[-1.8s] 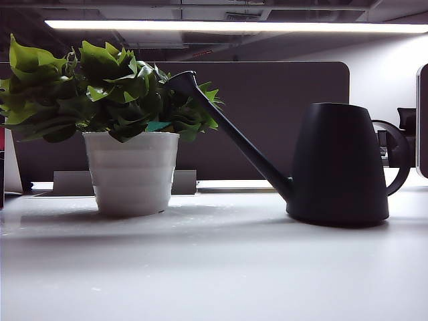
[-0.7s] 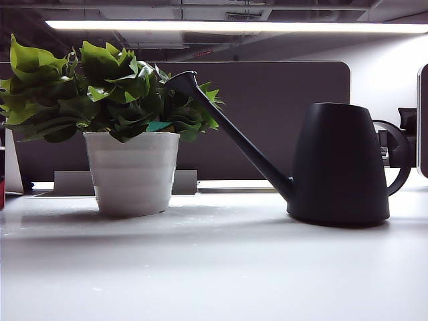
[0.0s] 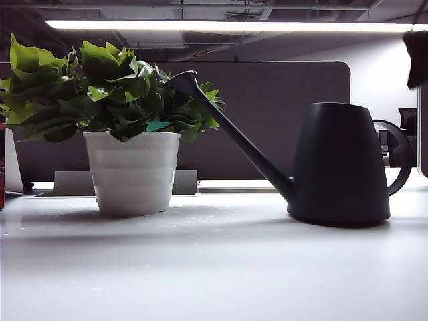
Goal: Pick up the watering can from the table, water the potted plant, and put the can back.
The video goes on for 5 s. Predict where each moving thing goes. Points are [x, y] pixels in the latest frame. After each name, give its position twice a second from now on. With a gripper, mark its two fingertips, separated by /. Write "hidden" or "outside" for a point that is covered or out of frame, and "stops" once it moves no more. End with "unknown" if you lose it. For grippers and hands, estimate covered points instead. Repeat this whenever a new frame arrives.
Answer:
black watering can: [328, 161] [328, 161] [328, 161] [326, 161] [331, 125] [304, 42] [292, 59] [287, 60] [281, 52] [279, 51] [278, 49]
robot's left gripper: outside outside outside outside outside outside [76, 46]/[76, 46] [89, 43]/[89, 43] [86, 45]/[86, 45] [85, 47]/[85, 47] [83, 50]/[83, 50]
robot's right gripper: [410, 78]/outside [392, 136]/outside [381, 146]/outside [383, 145]/outside [399, 140]/[402, 139] outside [320, 13]/[321, 10] outside outside outside outside

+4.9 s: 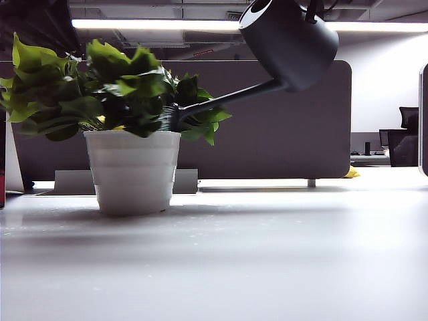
black watering can: [278, 49] hidden hidden hidden [324, 3] [344, 56] [359, 108] [350, 137] [352, 150] [351, 161] [353, 162]
robot's left gripper: [83, 50]/[83, 50] [83, 49]/[83, 49] outside outside outside outside outside outside outside outside outside
robot's right gripper: outside outside outside outside outside outside outside [421, 120]/[424, 119] [419, 142]/[422, 141] [410, 137]/outside [413, 144]/outside

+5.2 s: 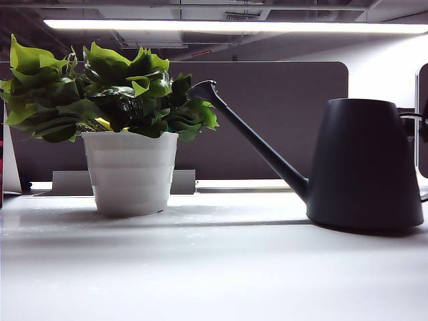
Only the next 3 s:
black watering can: [356, 162] [368, 165] stops
robot's left gripper: outside outside outside outside [59, 96]/[59, 96] [56, 160]/[56, 160] [39, 131]/[39, 131]
robot's right gripper: [426, 132]/outside outside outside outside outside outside outside

